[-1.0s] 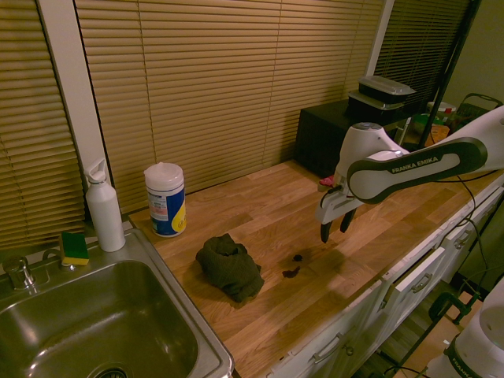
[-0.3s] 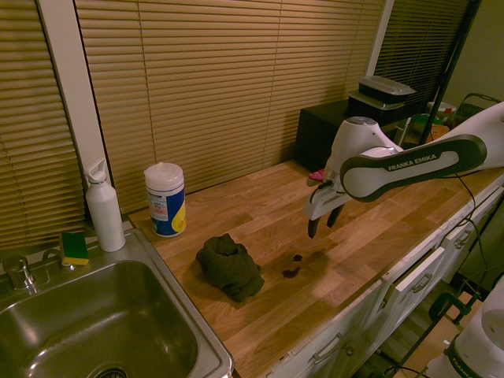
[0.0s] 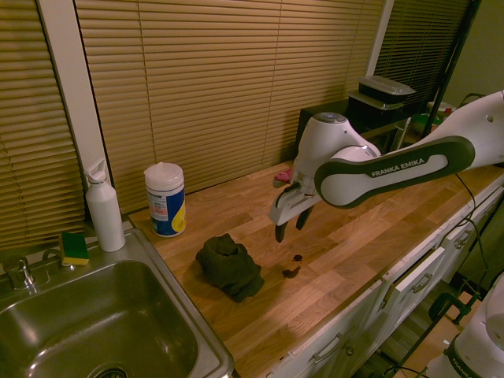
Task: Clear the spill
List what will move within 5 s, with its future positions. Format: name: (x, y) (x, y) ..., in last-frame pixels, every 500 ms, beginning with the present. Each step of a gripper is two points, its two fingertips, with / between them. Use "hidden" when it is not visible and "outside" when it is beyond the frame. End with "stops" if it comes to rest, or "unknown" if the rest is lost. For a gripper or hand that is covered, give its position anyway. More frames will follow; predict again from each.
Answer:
dark green towel: (230, 268) (230, 268) (230, 268) (230, 268) (232, 269) (235, 269) (242, 268) (249, 267) (267, 266) (282, 258) (297, 247)
gripper: (305, 225)/(286, 237) (267, 229)/(247, 243) (242, 237)/(221, 252) (233, 249)/(212, 266) (233, 251)/(211, 267) (234, 253)/(217, 265) (232, 254)/(223, 261) (240, 254)/(237, 256) (264, 252)/(261, 254) (285, 245)/(281, 247) (303, 233)/(300, 234)

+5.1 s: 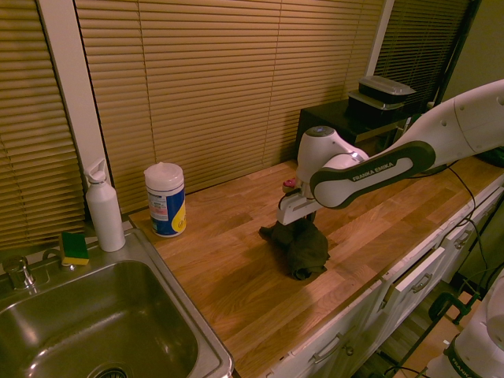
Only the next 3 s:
dark green towel: (299, 246) (309, 237) (299, 248) (285, 257) (264, 269) (241, 282) (237, 283)
gripper: (305, 232)/(301, 233) (317, 223)/(314, 224) (298, 236)/(294, 238) (275, 250)/(272, 252) (252, 262)/(248, 264) (225, 274)/(221, 277) (222, 276)/(218, 279)

